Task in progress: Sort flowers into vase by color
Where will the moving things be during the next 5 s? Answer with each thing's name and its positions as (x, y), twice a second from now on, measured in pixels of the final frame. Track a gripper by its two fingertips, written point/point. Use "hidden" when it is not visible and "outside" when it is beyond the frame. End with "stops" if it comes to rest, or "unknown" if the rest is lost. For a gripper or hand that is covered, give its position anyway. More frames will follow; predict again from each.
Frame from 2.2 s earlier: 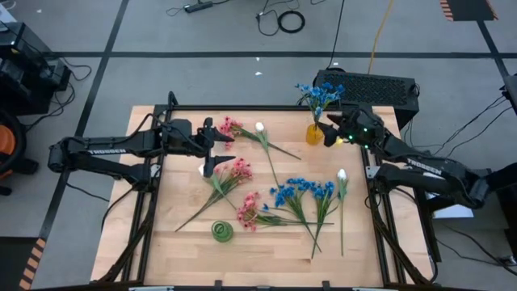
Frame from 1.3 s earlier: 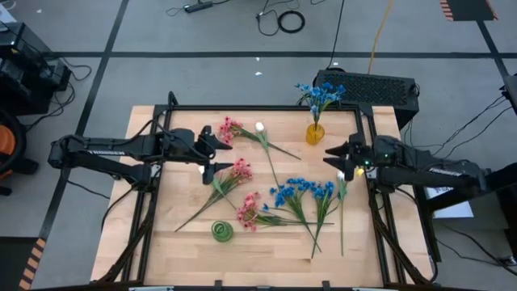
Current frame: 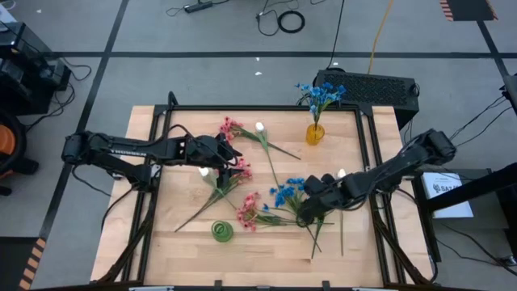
blue flower bunch: (293, 202) (293, 202) (293, 203) (294, 186) (305, 146) (333, 107) (346, 109) (340, 105) (331, 103) (324, 104) (317, 105)
robot's left gripper: (242, 155)/(243, 170) (244, 164)/(245, 179) (245, 169)/(245, 183) (245, 168)/(245, 183) (252, 164)/(252, 180) (255, 152)/(257, 168) (255, 144)/(258, 159) stops
robot's right gripper: (300, 203)/(307, 195) (296, 216)/(303, 207) (298, 215)/(303, 210) (298, 202)/(299, 202) (307, 147)/(307, 147) (327, 121)/(328, 121) (335, 114)/(336, 114) (325, 108)/(325, 108) (320, 107)/(321, 107) (317, 109)/(317, 109) (313, 114)/(314, 113)

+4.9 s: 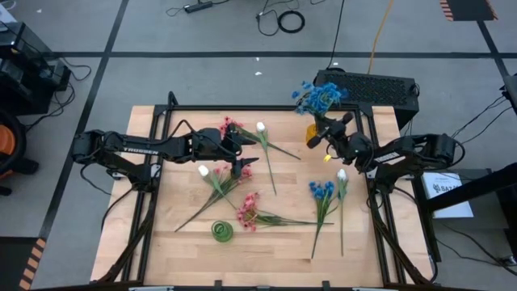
blue flower bunch: (318, 104) (315, 107) (309, 110) (308, 111) stops
white tulip: (265, 150) (265, 150) (265, 150) (265, 150) (265, 150) (265, 150) (265, 150) (265, 150) (265, 150) (270, 150) (276, 150)
robot's left gripper: (255, 143)/(257, 158) (255, 143)/(257, 159) (254, 144)/(257, 159) (253, 143)/(257, 157) (258, 146)/(262, 155) (266, 150)/(272, 154) (263, 153)/(273, 158) (263, 158)/(273, 162) (266, 159)/(275, 163) (267, 158)/(272, 160) (270, 158)/(271, 158)
robot's right gripper: (314, 113)/(314, 113) (310, 116)/(315, 113) (310, 120)/(322, 113) (315, 126)/(328, 119) (329, 125)/(344, 118) (335, 125)/(350, 119) (334, 128)/(349, 121) (334, 129)/(348, 122) (333, 130)/(348, 122) stops

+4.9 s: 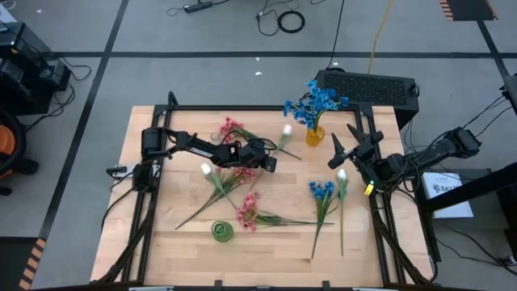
white tulip: (275, 151) (278, 145) (268, 137) (251, 123) (233, 106) (222, 87) (212, 76) (211, 85) (210, 95) (210, 99) (206, 99)
robot's left gripper: (270, 159)/(270, 159) (275, 155)/(275, 155) (264, 147)/(264, 147) (249, 141)/(249, 141) (225, 121)/(225, 121) (217, 101)/(217, 101) (216, 100)/(216, 100) (212, 113)/(212, 113) (214, 118)/(214, 118) (215, 118)/(215, 118) (216, 115)/(216, 125)
robot's right gripper: (332, 133)/(346, 125) (331, 135)/(345, 126) (330, 139)/(343, 129) (330, 140)/(343, 130) (328, 141)/(340, 131) (324, 154)/(330, 141) (312, 156)/(317, 140) (248, 147)/(251, 130) (217, 149)/(216, 132) (215, 141)/(215, 138) (216, 140)/(216, 140)

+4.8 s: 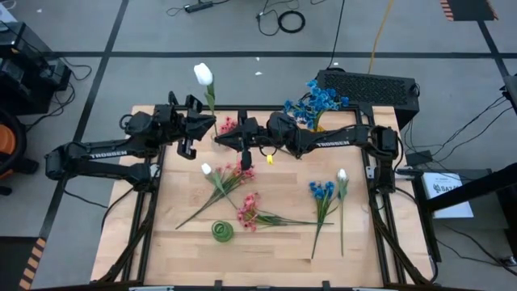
white tulip: (210, 99) (200, 99) (195, 107) (196, 108) (196, 109) (201, 109) (203, 108) (203, 109) (203, 112) (199, 114) (198, 119)
robot's left gripper: (216, 117)/(216, 120) (209, 113)/(209, 128) (215, 120)/(214, 134) (216, 122)/(216, 130) (214, 124)/(214, 125) (214, 119)/(214, 119) (209, 113)/(209, 113) (209, 116)/(209, 116) (208, 117)/(209, 120) (203, 118)/(209, 124) (201, 123)/(206, 130)
robot's right gripper: (215, 139)/(215, 139) (220, 141)/(220, 141) (226, 146)/(226, 146) (226, 147)/(226, 147) (231, 148)/(232, 143) (260, 157)/(263, 144) (269, 176)/(270, 165) stops

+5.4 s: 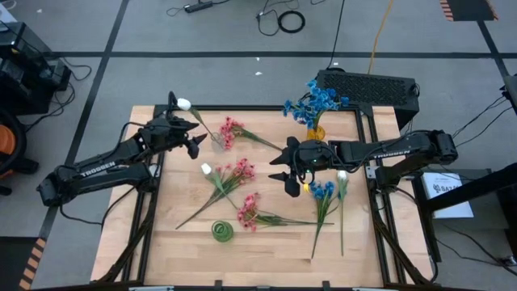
pink flower bunch: (271, 217) (271, 217) (271, 217) (271, 217) (271, 217) (271, 217) (271, 217) (272, 217) (274, 214) (277, 211) (280, 207)
robot's left gripper: (198, 125)/(206, 135) (196, 135)/(205, 142) (202, 150)/(208, 158) (204, 157)/(209, 167) (204, 158)/(209, 168) (203, 157)/(209, 167) (203, 156)/(209, 166) (203, 156)/(209, 166) (203, 156)/(209, 166) (203, 156)/(209, 166) (207, 152)/(211, 164)
robot's right gripper: (268, 176)/(269, 164) (268, 176)/(269, 165) (252, 184)/(254, 173) (236, 194)/(239, 184) (230, 203)/(233, 193) (229, 203)/(231, 193) (229, 204)/(231, 194) (230, 200)/(231, 193) (233, 197)/(233, 196) (231, 193)/(231, 193) (232, 187)/(232, 187)

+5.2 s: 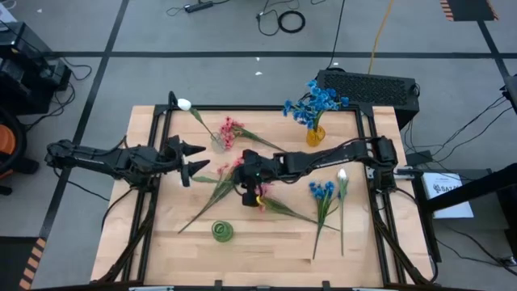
white tulip: (215, 181) (229, 172) (249, 156) (250, 145) (228, 146) (217, 147) (216, 147) (214, 147) (220, 148) (225, 149) (229, 151)
robot's left gripper: (206, 149)/(209, 161) (198, 141)/(201, 155) (198, 141)/(201, 155) (217, 149)/(218, 164) (233, 160)/(233, 180) (235, 162)/(234, 179) (234, 167)/(234, 172) (225, 167)/(225, 168) (218, 173)/(218, 173) stops
robot's right gripper: (233, 182)/(233, 182) (253, 172)/(253, 172) (268, 166)/(268, 166) (262, 155)/(262, 155) (231, 155)/(231, 155) (223, 154)/(223, 154) (223, 154)/(223, 154) (220, 155)/(221, 152) (222, 164)/(222, 152) (222, 161)/(222, 151) (222, 157)/(222, 156)

